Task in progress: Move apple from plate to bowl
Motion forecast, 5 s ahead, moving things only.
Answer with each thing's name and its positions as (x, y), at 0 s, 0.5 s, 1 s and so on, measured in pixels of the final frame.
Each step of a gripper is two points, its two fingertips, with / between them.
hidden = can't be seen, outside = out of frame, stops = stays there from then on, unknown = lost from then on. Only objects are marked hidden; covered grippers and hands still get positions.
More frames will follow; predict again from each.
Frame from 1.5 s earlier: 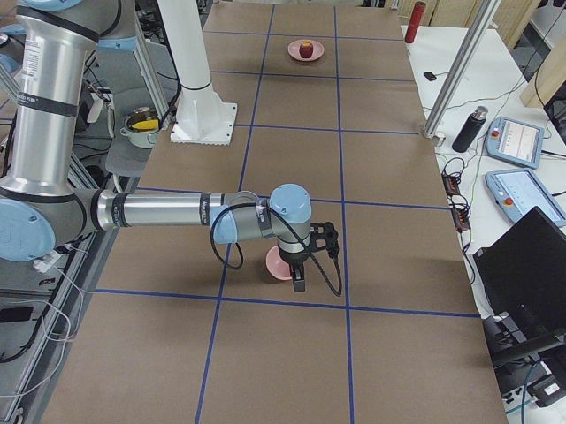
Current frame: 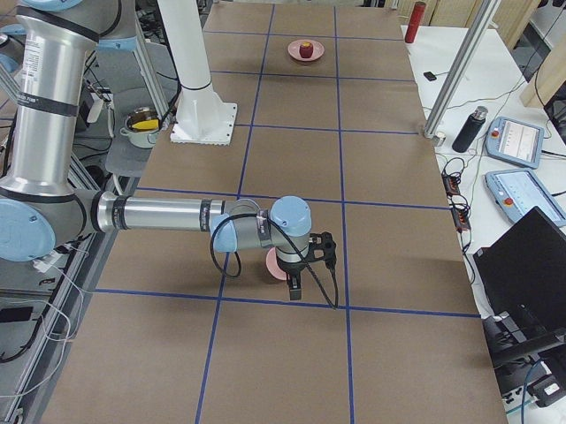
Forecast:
pink bowl: (282, 263) (282, 263) (282, 263) (282, 263) (283, 260) (291, 242) (300, 220) (315, 183) (331, 146) (342, 118) (339, 119)
robot's right gripper: (291, 264)/(295, 294) (293, 274)/(296, 303) (294, 272)/(300, 300) (288, 264)/(293, 290) (284, 269)/(288, 289) (287, 271)/(288, 272) (310, 226)/(310, 227) (334, 165)/(334, 166) (341, 133)/(341, 134) (336, 127)/(336, 127) (333, 128)/(333, 129)

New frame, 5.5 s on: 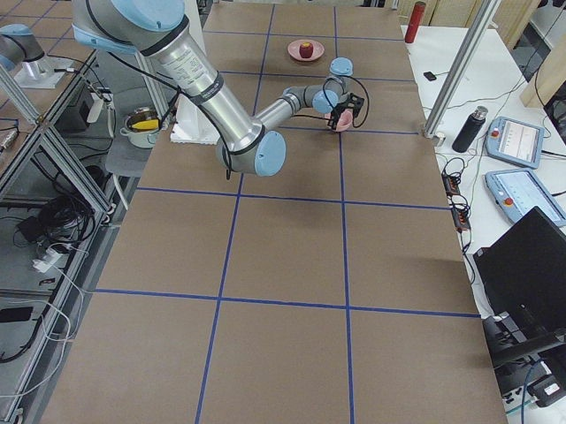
red and yellow apple: (306, 49) (306, 49) (306, 49) (306, 49) (306, 49) (306, 49) (306, 49) (306, 49) (308, 48) (314, 42) (320, 40)
robot's left gripper: outside outside/(310, 1) (314, 14)/(310, 21) (312, 24)/(309, 31) (309, 32)/(306, 41) (308, 39)/(305, 48) (309, 42)/(306, 52) (308, 44)/(305, 53) (307, 45)/(305, 53) (308, 32)/(307, 37) (320, 35)/(319, 40)
robot's right gripper: (334, 128)/(334, 129) (335, 127)/(333, 131) (340, 118)/(333, 134) (335, 136)/(327, 155) (321, 165)/(316, 186) stops

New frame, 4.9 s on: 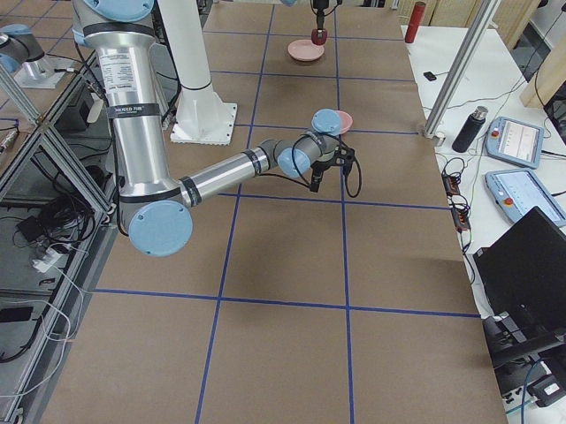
red and yellow apple: (319, 36) (325, 66) (330, 87) (334, 103) (337, 116) (337, 119) stops
robot's left gripper: (319, 32)/(319, 37) (323, 61)/(325, 68) (333, 90)/(336, 101) (340, 106)/(343, 117) (335, 110)/(338, 122) (335, 113)/(338, 124) (336, 114)/(339, 125) (336, 113)/(339, 125) (336, 110)/(340, 123) (323, 78)/(324, 89) (319, 34)/(315, 44)
robot's right gripper: (320, 169)/(315, 190) (321, 171)/(316, 192) (321, 174)/(317, 195) (321, 174)/(317, 195) (321, 175)/(316, 196) (321, 176)/(316, 197) (321, 176)/(316, 196) (321, 176)/(316, 196) (321, 176)/(316, 196) (321, 178)/(316, 198) (321, 201)/(319, 225)

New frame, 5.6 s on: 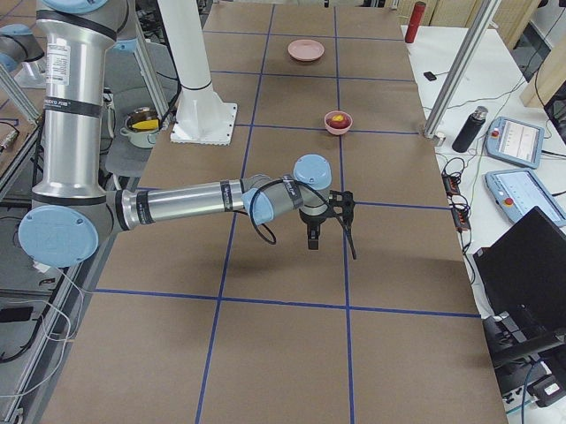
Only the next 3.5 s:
robot's left gripper: outside/(326, 7) outside outside outside outside/(324, 1) outside/(324, 2) outside/(319, 2) outside/(308, 1)
robot's right gripper: (315, 218)/(314, 244) (311, 221)/(310, 248) (309, 229)/(310, 256) (308, 243)/(313, 272) (308, 243)/(314, 272) (311, 241)/(317, 270) stops

